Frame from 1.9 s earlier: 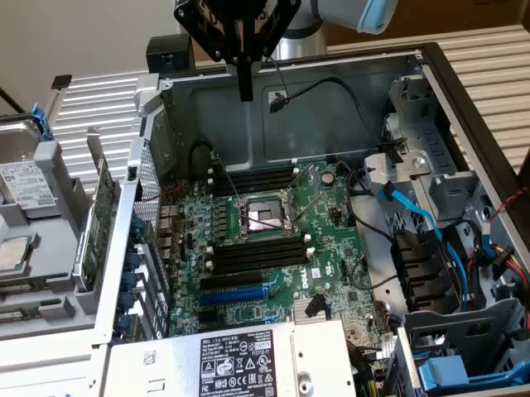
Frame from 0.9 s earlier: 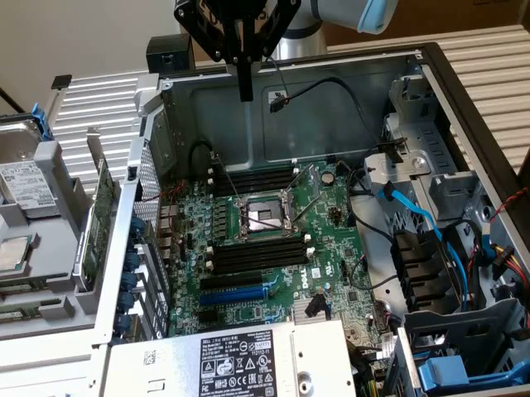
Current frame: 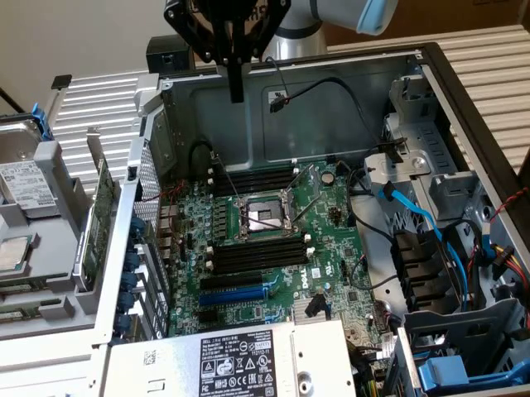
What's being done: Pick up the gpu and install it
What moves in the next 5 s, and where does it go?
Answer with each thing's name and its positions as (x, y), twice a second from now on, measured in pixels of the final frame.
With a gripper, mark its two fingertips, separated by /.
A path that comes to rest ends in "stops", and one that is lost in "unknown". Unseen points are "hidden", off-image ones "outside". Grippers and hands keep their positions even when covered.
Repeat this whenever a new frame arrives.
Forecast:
black two-finger gripper: (234, 103)/(241, 102) (215, 105)/(221, 104) (195, 107)/(202, 106) (176, 109)/(183, 108) (156, 112)/(162, 111) (136, 114)/(142, 113) (115, 117)/(122, 116) (95, 119)/(102, 119) (75, 123)/(82, 122) (60, 127)/(67, 126) (48, 129)/(54, 128)

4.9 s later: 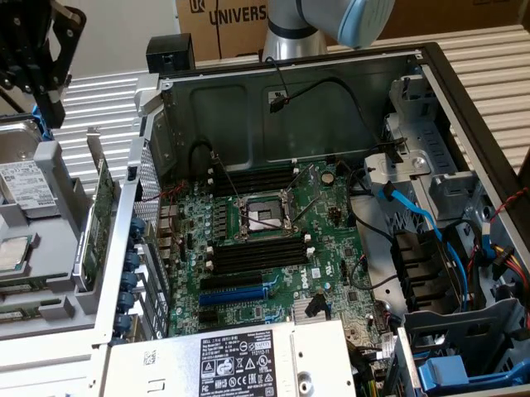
black two-finger gripper: (51, 128)/(57, 127) (38, 131)/(45, 130) (36, 133)/(42, 132) (36, 136)/(43, 135) (39, 140)/(46, 139) (42, 143)/(49, 142) (45, 147)/(52, 146) stops

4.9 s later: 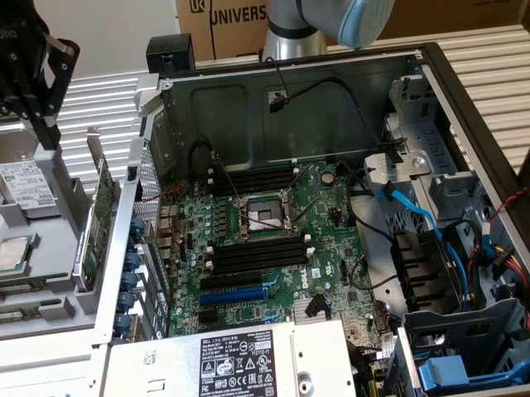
black two-finger gripper: (48, 150)/(55, 149) (48, 150)/(55, 149) (47, 150)/(56, 149) (43, 151)/(60, 149) (43, 151)/(60, 149) (43, 152)/(60, 151) (43, 157)/(62, 155) (43, 161)/(63, 159) (43, 165)/(65, 163) (44, 170)/(67, 168) (47, 179)/(70, 176)

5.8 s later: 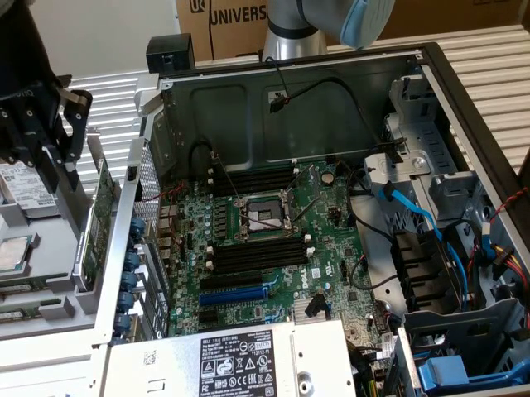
black two-finger gripper: (51, 193)/(75, 189) (53, 195)/(76, 192) (57, 201)/(80, 198) (61, 208)/(84, 204) (64, 214)/(87, 211) (65, 220)/(89, 217) (67, 227)/(91, 223) (69, 233)/(93, 230) (70, 237)/(95, 234) (70, 239)/(96, 236) (72, 241)/(97, 237)

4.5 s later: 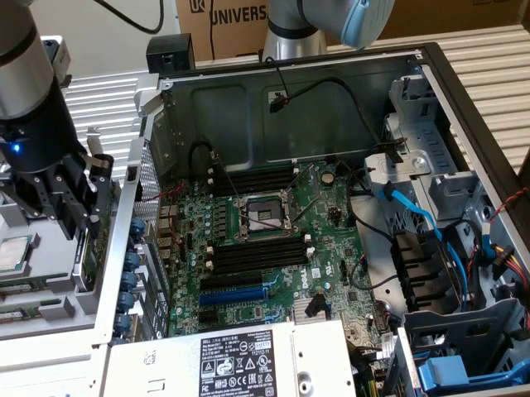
green graphics card: (94, 223) (94, 223) (94, 223) (94, 223) (94, 223) (94, 223) (94, 223) (93, 223) (92, 221) (90, 217) (85, 206)
black two-finger gripper: (70, 239)/(96, 236) (72, 241)/(97, 237) (72, 242)/(98, 239) (73, 244)/(99, 241) (75, 244)/(97, 241) (76, 244)/(96, 241) (78, 244)/(95, 241) (79, 244)/(94, 241) (78, 242)/(93, 240) (76, 237)/(91, 235) (70, 226)/(86, 224)

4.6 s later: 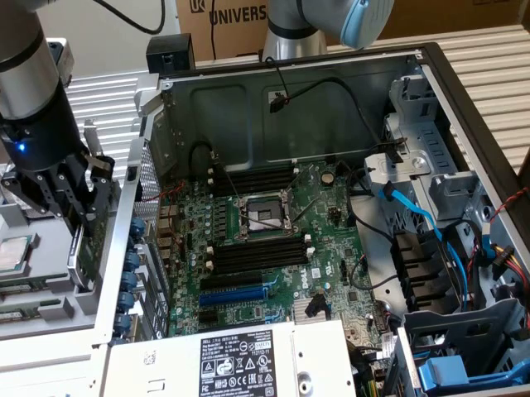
green graphics card: (89, 216) (84, 203) (78, 190) (72, 177) (66, 164) (59, 147) (51, 129) (45, 114) (40, 105) (39, 102) (41, 98)
black two-finger gripper: (75, 237)/(90, 234) (69, 223)/(84, 221) (63, 210)/(78, 208) (56, 197)/(73, 195) (50, 183)/(66, 181) (41, 165)/(58, 162) (32, 145)/(50, 143) (24, 129)/(43, 126) (19, 117)/(38, 115) (19, 114)/(38, 112) (21, 110)/(40, 108)

